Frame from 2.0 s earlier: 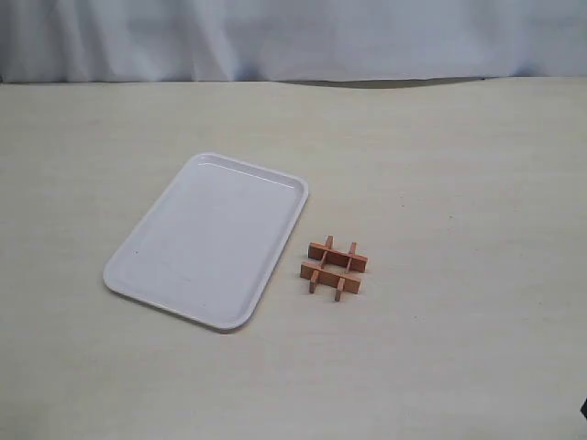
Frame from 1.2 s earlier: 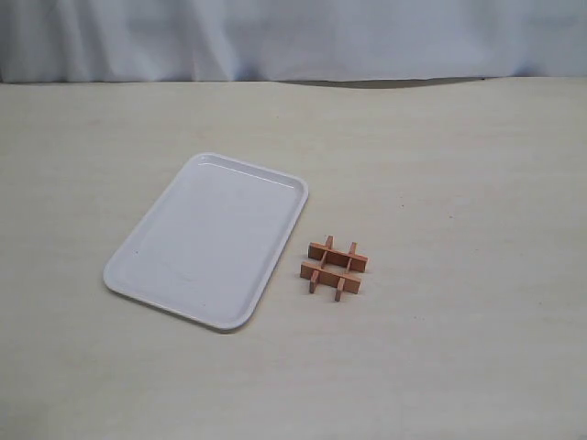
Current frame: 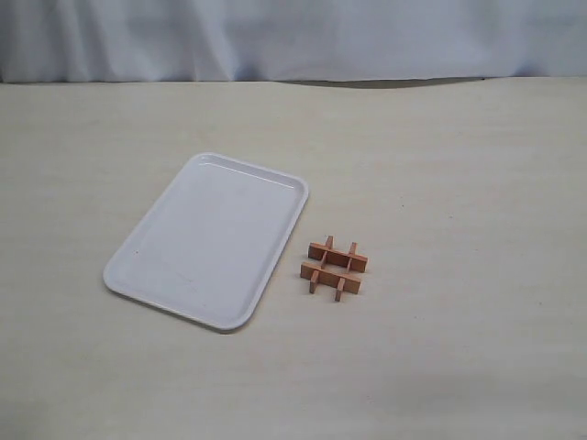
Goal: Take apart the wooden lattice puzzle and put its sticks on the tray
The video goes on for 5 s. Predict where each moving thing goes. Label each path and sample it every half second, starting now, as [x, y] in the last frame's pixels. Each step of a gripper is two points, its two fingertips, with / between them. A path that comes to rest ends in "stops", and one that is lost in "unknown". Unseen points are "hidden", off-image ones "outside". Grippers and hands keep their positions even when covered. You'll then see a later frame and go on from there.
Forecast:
notched wooden stick: [330, 278] [330, 278] [330, 278] [330, 278] [330, 279] [328, 266] [316, 230] [254, 217] [178, 245] hidden hidden
robot's right gripper: outside [470, 170]/[474, 167] [352, 272]/[353, 269] [357, 309]/[366, 281] [360, 305]/[362, 296] [369, 301]/[370, 296] [360, 241]/[362, 236] [267, 259]/[270, 254] [205, 252]/[207, 247] [207, 296]/[224, 250] [275, 230]/[298, 172]

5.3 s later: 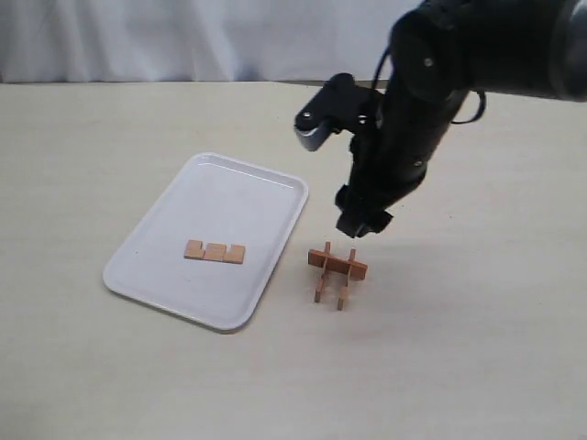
notched wooden stick: [338, 264] [338, 264] [338, 264] [338, 264] [338, 263] [338, 251] [334, 217] [315, 181] hidden hidden hidden
robot's right gripper: [354, 232]/[385, 189] [376, 270]/[398, 226] [358, 294]/[371, 258] [362, 296]/[374, 261] [364, 287]/[370, 268] [365, 275]/[367, 271] [363, 233]/[365, 228] [320, 208]/[323, 203] [242, 187]/[243, 181] [236, 235]/[243, 192] [225, 209]/[247, 157]

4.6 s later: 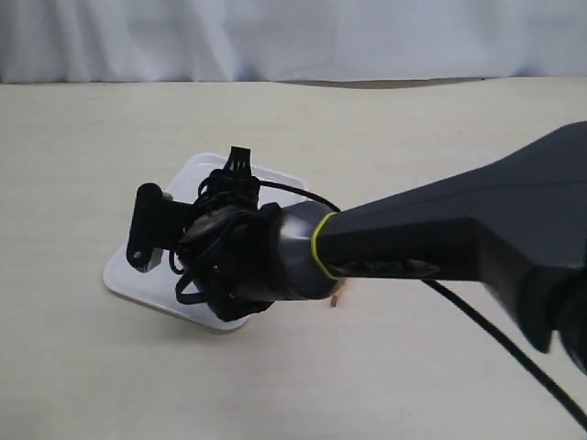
notched wooden stick: [345, 278] [345, 278] [345, 278] [345, 278] [346, 279] [346, 292] [346, 292] [347, 292] [352, 292] [357, 256] [325, 264]
robot's right gripper: [223, 236]/[232, 187] [251, 220]/[278, 170] [351, 243]/[391, 212] [330, 253]/[374, 233] [330, 281]/[371, 261] [348, 267]/[351, 266] [330, 278]/[367, 261] [327, 276]/[361, 261] [333, 277]/[357, 267] [335, 239]/[360, 227] [312, 241]/[335, 226]

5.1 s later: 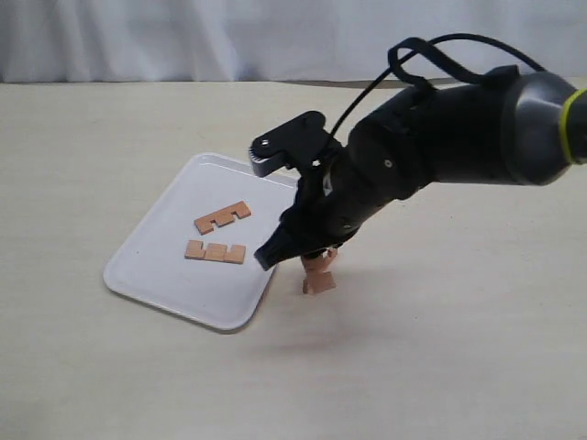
notched wooden stick: [316, 268] [227, 227] [201, 240] [175, 252] [165, 257] stops
notched wooden stick: [320, 268] [320, 268] [320, 268] [320, 268] [320, 268] [320, 268] [320, 268] [297, 241] [269, 207] [238, 189] [237, 207]
robot's right gripper: [289, 247]/[312, 230] [199, 207]/[224, 189] [160, 223]/[186, 211] [140, 218]/[188, 197] [291, 241]/[317, 199] [349, 282]/[338, 235] [341, 284]/[320, 239] [331, 271]/[327, 263] [326, 228]/[325, 222] [235, 192]/[238, 188] [227, 212]/[249, 191]

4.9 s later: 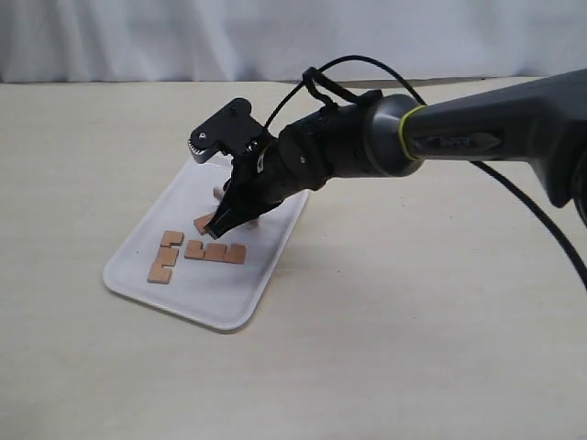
robot's right gripper: [233, 204]/[243, 194] [201, 196]/[244, 159] [315, 218]/[318, 216] outside outside outside outside outside outside stops

